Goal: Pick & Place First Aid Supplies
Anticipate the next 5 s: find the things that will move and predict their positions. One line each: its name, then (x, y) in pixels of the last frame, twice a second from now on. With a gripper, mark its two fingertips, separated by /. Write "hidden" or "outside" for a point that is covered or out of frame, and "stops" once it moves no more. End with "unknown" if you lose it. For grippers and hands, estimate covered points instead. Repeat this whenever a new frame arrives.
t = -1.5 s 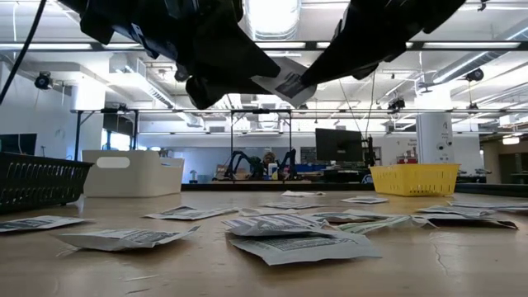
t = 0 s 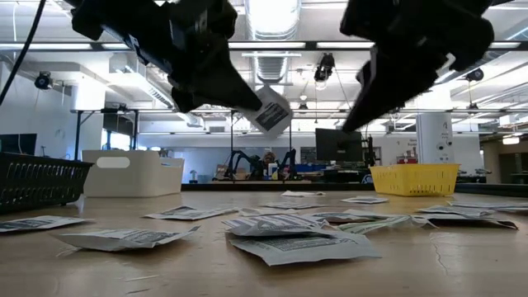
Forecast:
white packet with black label: (269, 112) (227, 121) (185, 129) (149, 143) hidden hidden hidden hidden hidden hidden hidden
robot's left gripper: (257, 106)/(257, 106) (200, 103)/(200, 103) (171, 108)/(171, 108) (144, 141)/(144, 141) (135, 153)/(136, 153) (132, 151)/(139, 152) (166, 128)/(173, 128) (209, 102)/(214, 99) (243, 131)/(247, 130) (256, 155)/(260, 156) (272, 176)/(276, 180)
robot's right gripper: (351, 130)/(347, 131) (361, 139)/(358, 139) (361, 139)/(359, 139) (361, 139)/(358, 139) (360, 138)/(358, 139) (361, 138)/(358, 139) (382, 150)/(379, 150) (399, 157)/(397, 156) (380, 147)/(375, 145) (367, 176)/(354, 168) (349, 191)/(337, 181)

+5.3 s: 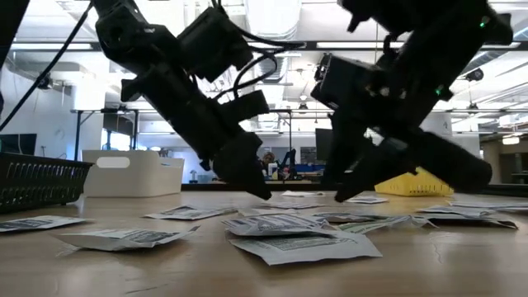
robot's left gripper: (262, 190)/(267, 193) (253, 200)/(257, 203) (245, 209)/(250, 211) (252, 209)/(258, 209) (253, 210)/(261, 207) (236, 256)/(244, 256) (237, 243)/(243, 244) (237, 242)/(241, 245) (236, 245)/(241, 247) (236, 249)/(240, 250) (252, 243)/(257, 243)
robot's right gripper: (339, 197)/(327, 184) (323, 193)/(314, 182) (312, 192)/(303, 181) (323, 203)/(313, 192) (323, 204)/(313, 194) (317, 196)/(307, 185) (319, 192)/(309, 181) (324, 199)/(312, 188) (317, 201)/(305, 190) (318, 213)/(307, 201) (307, 206)/(301, 199)

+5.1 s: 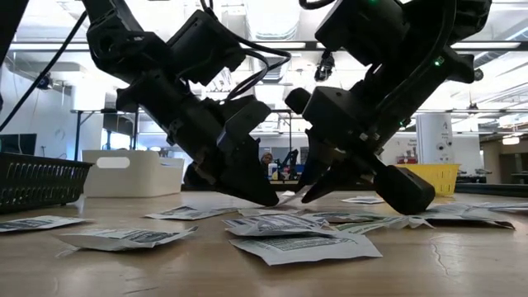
white medicine packet: (285, 200) (283, 184) (294, 169) (327, 153) (360, 137) (381, 131) (387, 140) (393, 150) hidden hidden hidden
robot's left gripper: (253, 242)/(258, 242) (255, 176)/(258, 175) (238, 123)/(241, 121) (234, 120)/(237, 118) stops
robot's right gripper: (305, 204)/(300, 199) (302, 190)/(302, 189) (309, 148)/(309, 148) (355, 102)/(355, 102) (383, 114)/(383, 114) (389, 130)/(389, 130) (395, 139)/(395, 139) (401, 149)/(401, 149) (405, 160)/(405, 160) (407, 168)/(407, 167) (403, 155)/(403, 149)

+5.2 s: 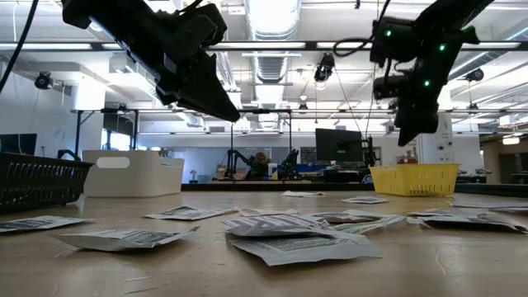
robot's left gripper: (234, 118)/(236, 116) (233, 120)/(235, 117) (213, 116)/(211, 111) (189, 110)/(184, 104) (184, 129)/(174, 118) (172, 150)/(158, 140) (166, 189)/(152, 188) (170, 211)/(159, 213) (170, 214)/(165, 214) (161, 219)/(160, 217) (156, 223)/(159, 221)
robot's right gripper: (400, 145)/(401, 139) (400, 120)/(401, 117) (402, 120)/(402, 119) (391, 132)/(390, 131) (387, 142)/(387, 141) (339, 110)/(338, 112) (294, 117)/(293, 118) (262, 119)/(262, 119) (256, 115)/(254, 115) (274, 165)/(265, 159) (260, 154)/(248, 140)

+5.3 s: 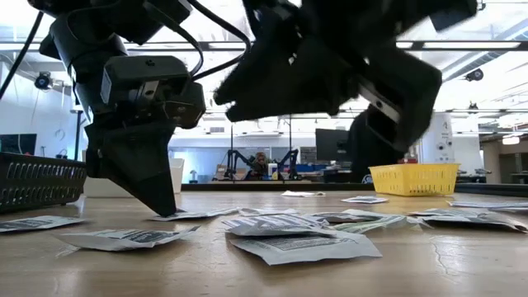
white packet with printed text: (191, 214) (190, 214) (189, 214) (189, 214) (188, 213) (190, 199) (223, 147) (292, 121) (304, 102) (280, 108) (279, 108)
white packet with green print: (375, 224) (376, 224) (376, 224) (376, 226) (377, 228) (384, 230) stops
white packet with blue stripes: (276, 224) (273, 225) (269, 225) (266, 225) stops
robot's left gripper: (156, 224)/(159, 221) (154, 227)/(157, 225) (153, 227)/(155, 224) (153, 231)/(155, 226) (164, 221)/(166, 215) (184, 176)/(185, 169) (196, 127)/(195, 122) (211, 103)/(208, 103) (218, 99)/(216, 100) (223, 94)/(222, 94) (233, 88)/(233, 88)
robot's right gripper: (233, 114)/(222, 101) (251, 143)/(238, 130) (227, 214)/(216, 201) (216, 221)/(207, 209) (214, 212)/(211, 209) (216, 201)/(216, 200) (255, 134)/(255, 134) (315, 114)/(315, 114) (314, 86)/(314, 86) (288, 99)/(288, 99) (290, 107)/(290, 107)

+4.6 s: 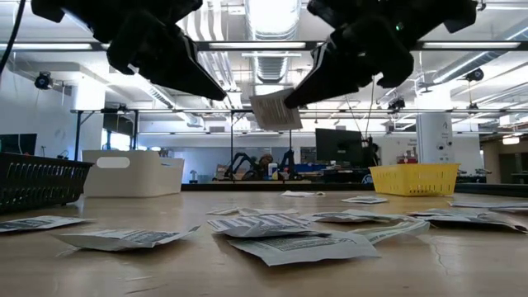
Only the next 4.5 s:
white packet with printed text: (276, 110) (280, 108) (279, 104) (273, 91) (264, 74) (260, 69) (251, 79) (217, 111) (191, 117) (164, 124)
robot's left gripper: (224, 96)/(223, 96) (234, 90)/(233, 89) (242, 83)/(240, 82) (248, 72)/(244, 67) (255, 68)/(253, 63) (253, 66)/(253, 66) (247, 77)/(247, 77) (208, 106)/(208, 106) (177, 84)/(177, 84) (164, 120)/(164, 120)
robot's right gripper: (288, 105)/(288, 105) (291, 107)/(291, 107) (294, 98)/(294, 98) (280, 71)/(280, 71) (274, 62)/(274, 62) (274, 62)/(274, 62) (275, 65)/(274, 65) (307, 97)/(305, 96) (334, 123)/(332, 121) (349, 124)/(347, 123)

